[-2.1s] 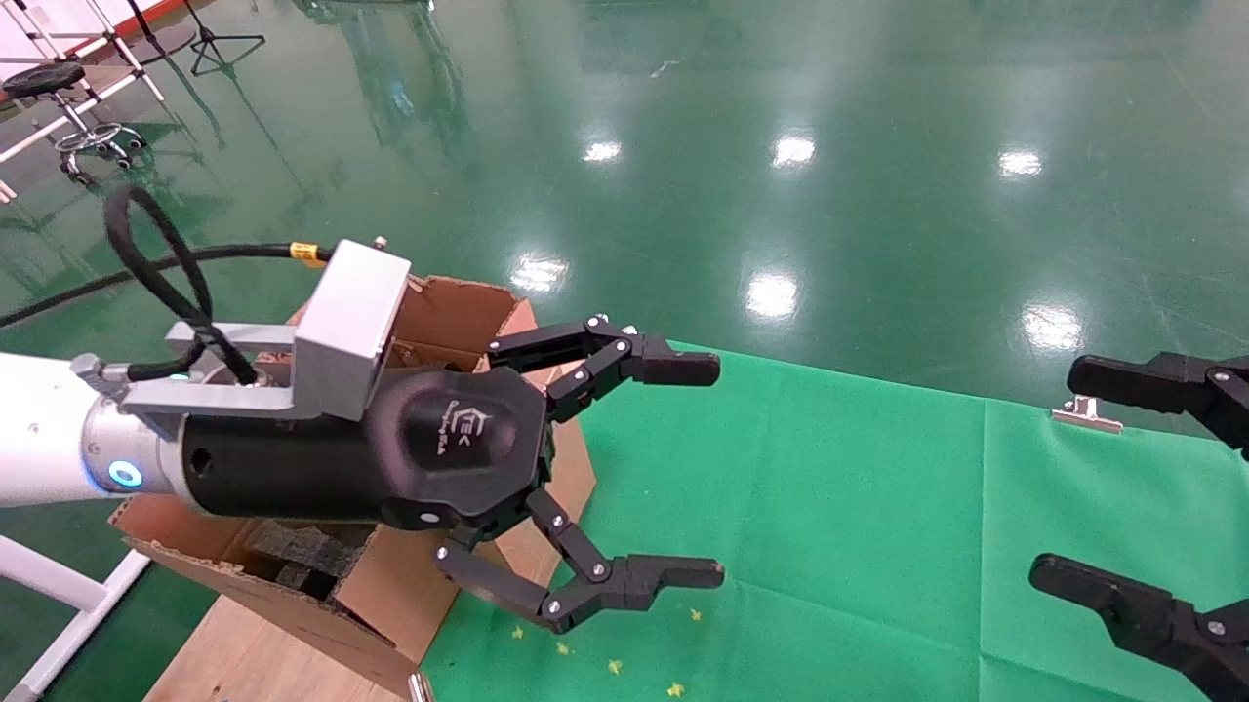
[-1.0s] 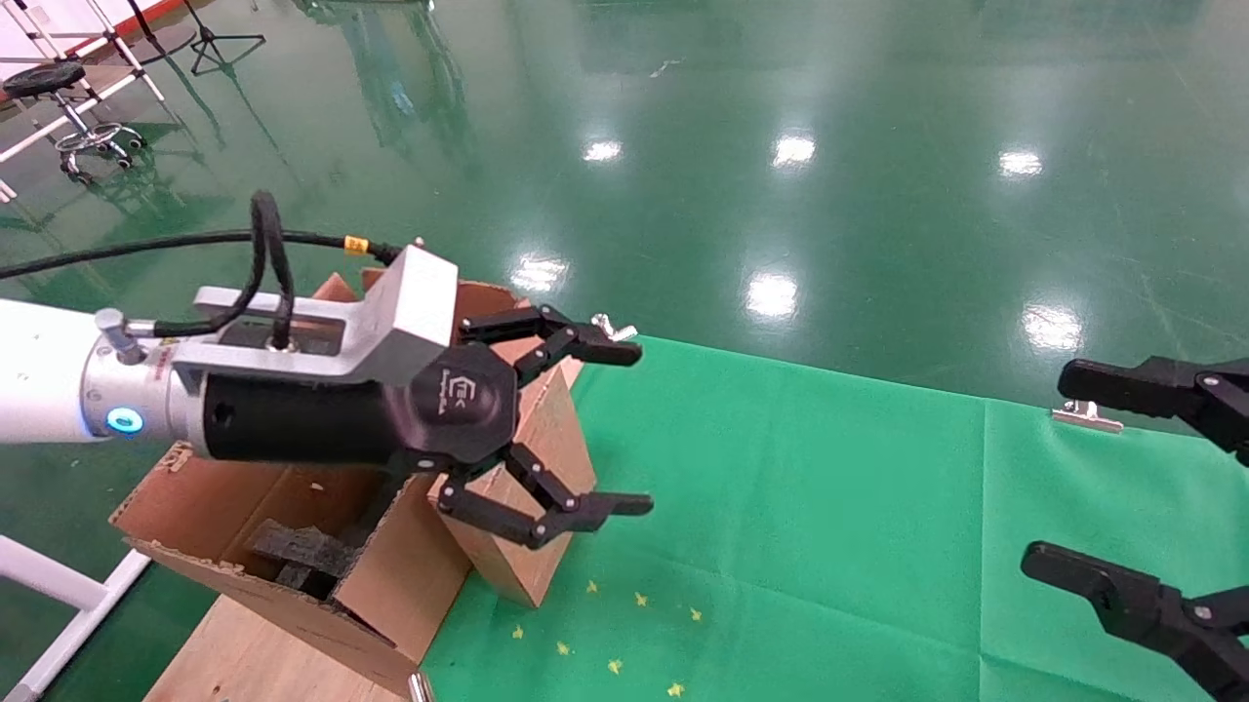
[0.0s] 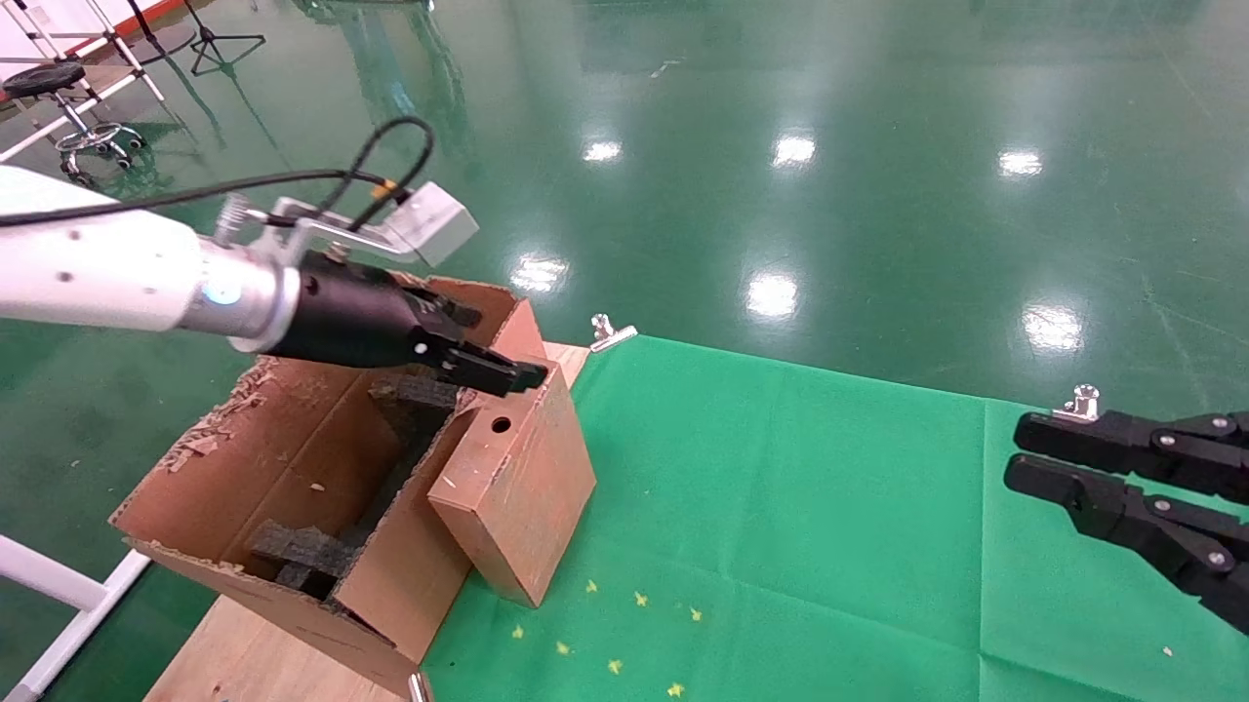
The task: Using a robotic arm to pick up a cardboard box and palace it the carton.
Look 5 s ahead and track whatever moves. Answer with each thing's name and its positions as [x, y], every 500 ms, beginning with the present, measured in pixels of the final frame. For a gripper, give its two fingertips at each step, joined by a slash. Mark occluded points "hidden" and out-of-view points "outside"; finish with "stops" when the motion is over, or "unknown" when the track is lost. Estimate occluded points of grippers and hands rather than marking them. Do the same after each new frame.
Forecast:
small brown cardboard box: [513, 482] [513, 482] [513, 482] [512, 477] [511, 471] [483, 433] [354, 269] [267, 342] [267, 398] [285, 434] [302, 461]
robot's left gripper: [549, 385]/[505, 334] [556, 423]/[509, 377] [550, 449]/[503, 404] [550, 456]/[504, 412] [550, 448]/[510, 411] [534, 371]/[512, 350] [380, 215]/[361, 198] [280, 307]/[262, 293] [286, 357]/[268, 347] [300, 408]/[284, 399] [309, 430]/[294, 422]
robot's right gripper: [1212, 532]/[1222, 481] [1212, 511]/[1214, 498] [1212, 509]/[1214, 500] [1212, 513]/[1216, 496] [1216, 546]/[1230, 471] [1243, 601]/outside outside stops

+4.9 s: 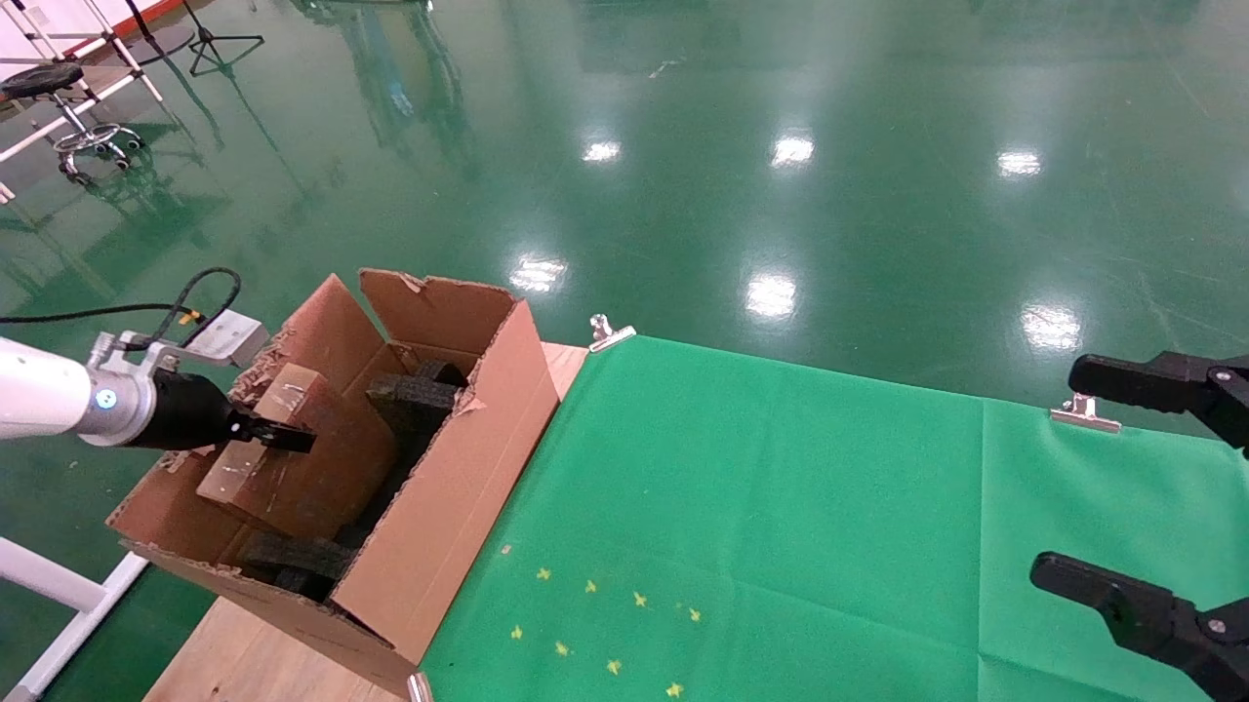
small brown cardboard box: [301, 460] [318, 470] [365, 497] [375, 503] [381, 507] [381, 507] [381, 507] [381, 507] [381, 507] hidden [381, 507]
robot's left gripper: [307, 428]/[292, 420] [312, 433]/[295, 424] [324, 417]/[293, 399] [371, 336]/[330, 302] [377, 331]/[333, 294] [426, 320]/[386, 279] [517, 321]/[483, 266] [609, 361]/[584, 282] [691, 481]/[682, 345] [715, 586]/[719, 401] [712, 564]/[713, 389]

